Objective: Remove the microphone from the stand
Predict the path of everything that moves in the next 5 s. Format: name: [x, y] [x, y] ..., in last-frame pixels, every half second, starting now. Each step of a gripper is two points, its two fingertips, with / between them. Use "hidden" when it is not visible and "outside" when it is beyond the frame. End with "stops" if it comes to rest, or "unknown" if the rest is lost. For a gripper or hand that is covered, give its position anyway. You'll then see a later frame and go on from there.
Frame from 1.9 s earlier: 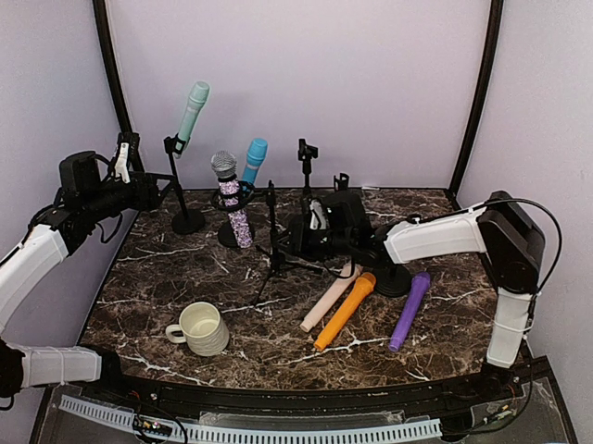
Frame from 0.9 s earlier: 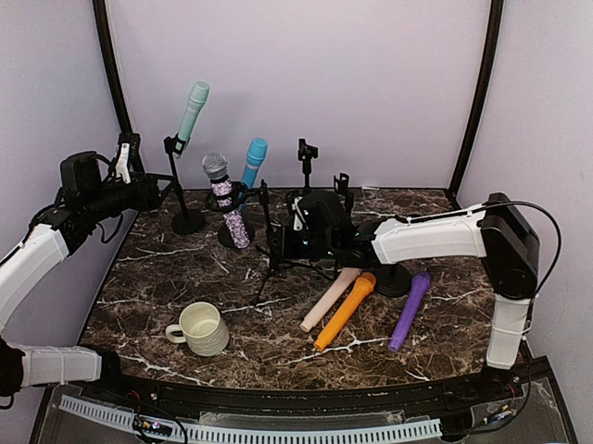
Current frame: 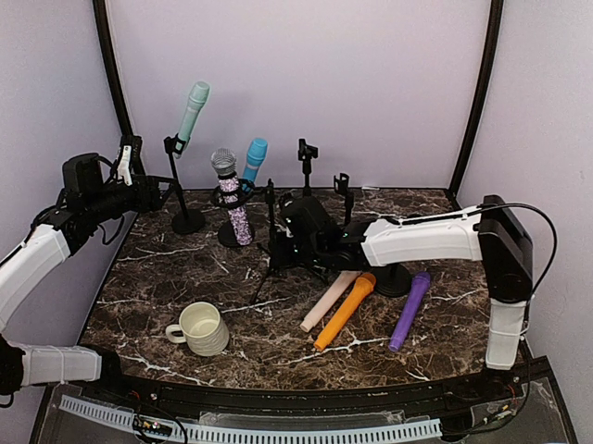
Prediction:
robot's left gripper: [158, 180]/[176, 182] [158, 181]/[176, 182] [158, 181]/[176, 182] [158, 181]/[176, 182] [158, 181]/[176, 182] [158, 181]/[176, 183] [158, 181]/[176, 183] [158, 181]/[176, 183] [161, 180]/[179, 182] [203, 195]/[215, 204] [212, 201]/[221, 211]

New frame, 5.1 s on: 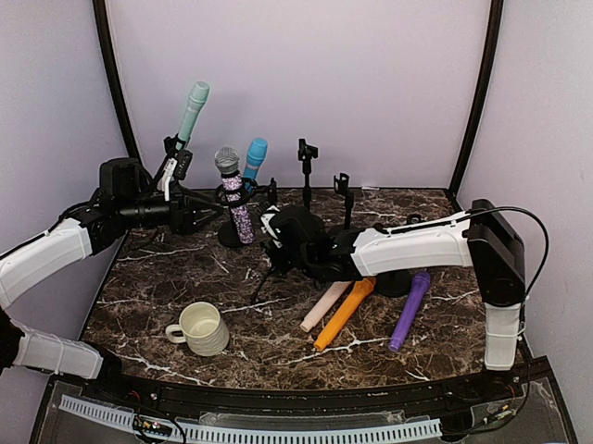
glittery purple microphone: [235, 195] [239, 213] [242, 224] [242, 224] [242, 224] [242, 224] [243, 223] [243, 221] [242, 218] [243, 215] [243, 213]
black tripod stand with ring mount: [269, 235] [271, 244] [272, 249] [272, 249] [272, 249] [272, 249] [273, 248] [273, 247] [272, 245] stops
robot's left gripper: [211, 201]/[221, 210] [210, 200]/[221, 209] [206, 196]/[218, 205] [218, 196]/[232, 203] [224, 191]/[243, 199] [232, 194]/[245, 199] [234, 194]/[246, 199] [233, 191]/[246, 196] [234, 187]/[246, 193] [242, 184]/[254, 192] [242, 181]/[254, 190]
robot's right gripper: [275, 242]/[281, 238] [278, 250]/[287, 238] [278, 251]/[300, 229] [277, 220]/[304, 212] [271, 231]/[295, 225] [271, 230]/[286, 225] [275, 233]/[282, 231] stops

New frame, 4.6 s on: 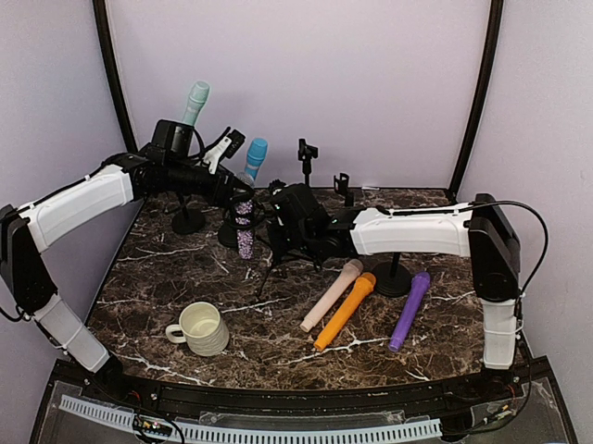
glittery purple microphone: [244, 215] [243, 212] [241, 195] [239, 177] [231, 161] [225, 162] [228, 177] [237, 197] [245, 224] [271, 265] [288, 276]
black tripod stand with ring mount: [273, 243] [273, 241] [273, 241] [273, 241] [275, 240] [292, 230] [310, 219] [322, 210] stops
tall black microphone stand with clamp: [307, 192] [307, 192] [307, 192] [307, 192] [307, 192] [309, 191] [318, 188] [332, 182] stops
short black round-base microphone stand: [347, 219] [347, 219] [347, 219] [347, 219] [347, 219] [347, 219] [353, 215] [364, 209] stops
robot's left gripper: [243, 184]/[254, 193] [242, 180]/[253, 189] [239, 168]/[251, 176] [237, 144]/[250, 151] [218, 119]/[232, 126] [208, 121]/[223, 129] [221, 144]/[233, 153] [230, 160]/[239, 169] [238, 184]/[248, 192] [273, 236]/[284, 242] [300, 240]/[312, 245]
robot's right gripper: [275, 230]/[282, 228] [274, 229]/[281, 227] [273, 230]/[280, 228] [273, 230]/[279, 228] [275, 229]/[282, 226] [303, 215]/[309, 213] [317, 206]/[324, 205] [327, 199]/[335, 197] [322, 206]/[346, 201] [348, 176]/[375, 173] [375, 182]/[402, 182]

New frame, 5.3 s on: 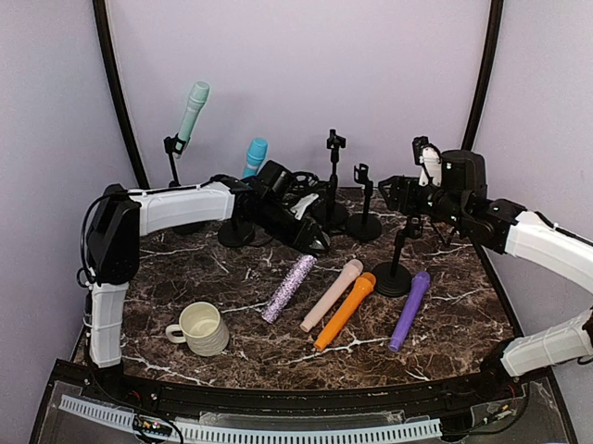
glittery purple microphone: [293, 278] [296, 281] [300, 280] [305, 279] stops
robot's left gripper: [315, 247]/[327, 251] [322, 256]/[335, 260] [329, 260]/[343, 262] [328, 254]/[345, 259] [311, 237]/[329, 244] [240, 201]/[259, 207] [220, 211]/[228, 214] [220, 190]/[228, 194] [230, 192]/[233, 194] [229, 193]/[232, 195] [228, 199]/[232, 202]

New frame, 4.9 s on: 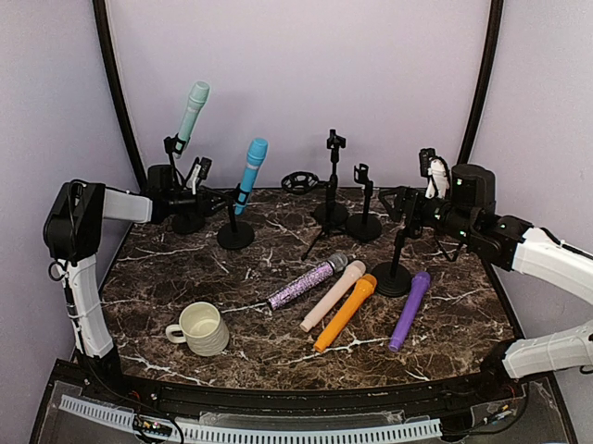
blue microphone: [251, 175] [253, 175] [257, 179] [266, 187] [277, 187] [283, 189] [285, 195] [287, 203] [288, 205] [294, 210] [306, 213]
short black round-base microphone stand: [235, 224] [236, 224] [240, 232] [245, 247] [254, 253] [258, 255] [260, 258] [266, 264] [268, 266] [275, 270] [283, 272]
robot's left gripper: [228, 198]/[232, 201] [231, 202]/[235, 205] [236, 205]/[240, 209] [238, 225]/[242, 229] [250, 225]/[254, 229] [254, 224]/[258, 230] [257, 234]/[261, 240] [262, 237]/[266, 242] [263, 237]/[267, 243] [268, 243]/[272, 249] [280, 247]/[283, 253]
robot's right gripper: [380, 194]/[405, 197] [383, 193]/[408, 196] [388, 193]/[412, 197] [388, 186]/[411, 190] [339, 168]/[365, 167] [281, 177]/[309, 174] [267, 171]/[284, 169] [271, 174]/[283, 172] [271, 175]/[283, 173] [275, 182]/[287, 180] [289, 186]/[301, 183]

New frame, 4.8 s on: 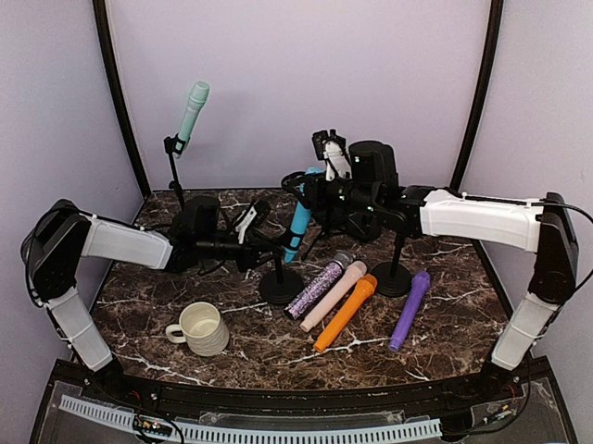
blue microphone: [304, 213] [309, 214] [317, 212] [319, 209] [321, 206] [337, 187] [358, 206] [374, 277] [371, 315] [366, 318] [362, 317]
short black round-base microphone stand: [282, 272] [284, 273] [287, 273] [288, 273] [289, 273] [286, 269] [279, 250] [282, 226] [292, 218] [297, 217] [297, 217]
robot's left gripper: [279, 247]/[282, 253] [282, 247]/[285, 253] [286, 246]/[290, 253] [287, 246]/[291, 253] [288, 247]/[291, 254] [287, 247]/[290, 254] [261, 226]/[266, 230] [279, 203]/[285, 207] [296, 199]/[302, 202] [291, 200]/[302, 208] [255, 168]/[274, 177]
robot's right gripper: [287, 186]/[300, 183] [294, 186]/[306, 184] [307, 181]/[320, 182] [309, 179]/[323, 181] [310, 175]/[324, 176] [327, 146]/[341, 148] [354, 151]/[366, 153] [368, 244]/[378, 247] [363, 286]/[373, 292] [369, 281]/[379, 289] [376, 282]/[394, 293]

